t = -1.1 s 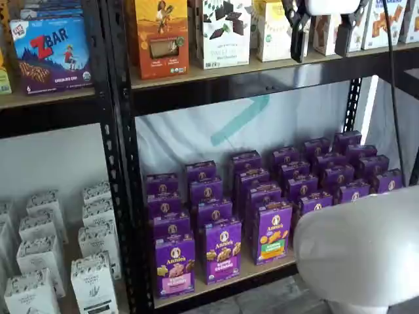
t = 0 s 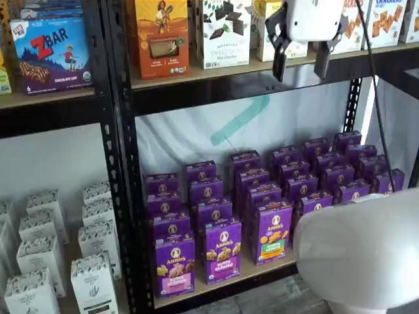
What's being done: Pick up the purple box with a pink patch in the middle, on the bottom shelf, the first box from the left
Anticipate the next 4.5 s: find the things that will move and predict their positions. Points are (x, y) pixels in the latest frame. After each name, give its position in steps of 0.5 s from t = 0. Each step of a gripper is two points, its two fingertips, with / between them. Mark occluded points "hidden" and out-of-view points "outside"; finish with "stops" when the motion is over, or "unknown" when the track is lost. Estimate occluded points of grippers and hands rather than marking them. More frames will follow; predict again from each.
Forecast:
robot gripper: (280, 81)/(321, 78) (265, 106)/(306, 103) (252, 136)/(291, 130) (244, 157)/(280, 153) (238, 180)/(274, 174) (229, 205)/(264, 198) (219, 230)/(254, 222) (209, 243)/(242, 235) (206, 246)/(238, 238) (203, 242)/(232, 234)

